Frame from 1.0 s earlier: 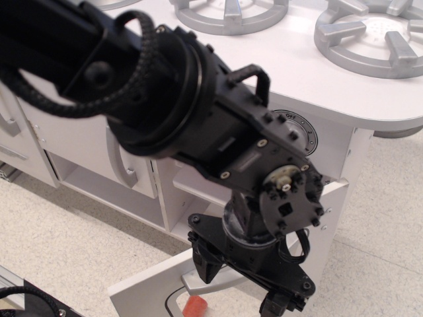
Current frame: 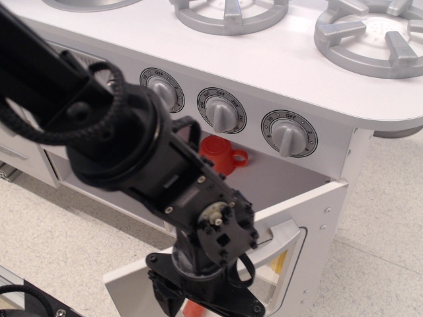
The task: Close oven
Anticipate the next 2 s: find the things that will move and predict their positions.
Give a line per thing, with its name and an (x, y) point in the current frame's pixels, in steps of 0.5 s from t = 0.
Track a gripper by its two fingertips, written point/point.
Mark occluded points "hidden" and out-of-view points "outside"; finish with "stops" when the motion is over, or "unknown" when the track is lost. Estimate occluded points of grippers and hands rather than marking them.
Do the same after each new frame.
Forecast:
white oven door with window: (237, 283) (229, 267) (223, 244) (231, 215) (235, 208)
black robot gripper: (171, 316)/(228, 316) (150, 274)/(204, 293) (149, 236)/(200, 254) (167, 201)/(218, 214) (173, 193)/(223, 205)

